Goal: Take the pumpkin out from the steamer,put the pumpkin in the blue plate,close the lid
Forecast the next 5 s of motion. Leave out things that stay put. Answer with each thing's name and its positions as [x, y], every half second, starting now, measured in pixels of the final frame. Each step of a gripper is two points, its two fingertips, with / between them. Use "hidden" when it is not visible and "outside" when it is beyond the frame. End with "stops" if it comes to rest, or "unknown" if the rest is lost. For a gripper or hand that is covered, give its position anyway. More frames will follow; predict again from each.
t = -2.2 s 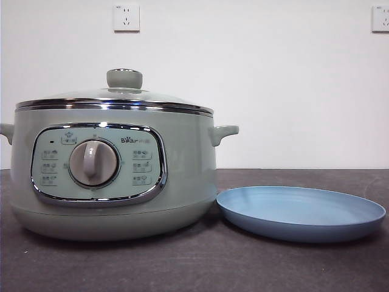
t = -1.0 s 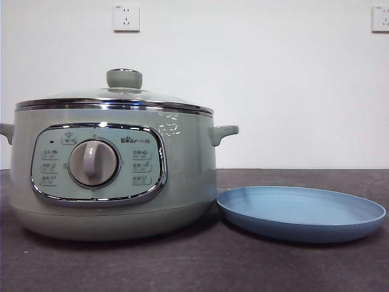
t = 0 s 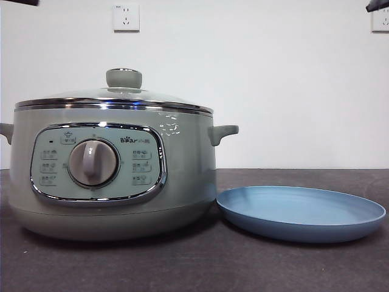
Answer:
glass steamer lid: [114, 94] [114, 94] [114, 94] [114, 94] [114, 93] [103, 67] [91, 33] hidden hidden hidden hidden
left gripper: [38, 4]/[70, 0] [86, 28]/[123, 1] [109, 76]/[150, 62] [109, 87]/[147, 81] [111, 86]/[142, 83] [99, 55]/[128, 51] [84, 15]/[112, 10] outside outside outside outside
right gripper: [367, 7]/[368, 11] [367, 14]/[368, 18] [370, 18]/[371, 21] [371, 20]/[372, 23] [371, 20]/[373, 24] [360, 11]/[367, 24] [298, 0]/[323, 33] [190, 23]/[235, 57] [106, 82]/[161, 96] [107, 136]/[158, 140] [141, 87]/[191, 86]

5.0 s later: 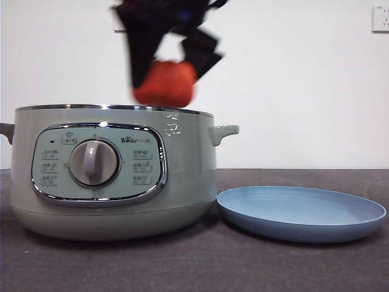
glass steamer lid: hidden hidden hidden hidden [66, 9] [87, 47] [111, 89] [113, 93] stops
orange toy pumpkin: [164, 83] [289, 86] [300, 166] [307, 195] stops
left gripper: outside outside outside outside outside outside [110, 81]/[138, 79] [110, 86]/[141, 83] [100, 70]/[134, 61] outside outside
right gripper: [136, 87]/[185, 86] [257, 96]/[317, 84] [268, 176]/[326, 165] [272, 204]/[333, 194] [274, 127]/[333, 131] [291, 62]/[349, 74] [308, 36]/[367, 48] [307, 36]/[367, 48] [310, 32]/[366, 44] [340, 14]/[365, 23] [367, 9]/[369, 15]

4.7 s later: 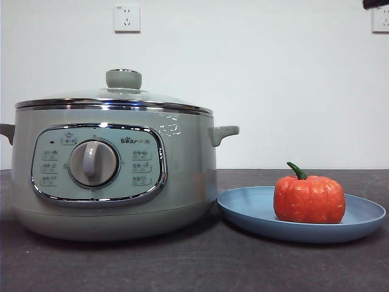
right gripper: [363, 2]/[365, 8] [371, 16]/[373, 22] [375, 30]/[378, 37] [377, 35]/[380, 42] [377, 35]/[380, 43] [377, 35]/[380, 43] [377, 35]/[380, 43] [377, 35]/[380, 43] outside outside outside

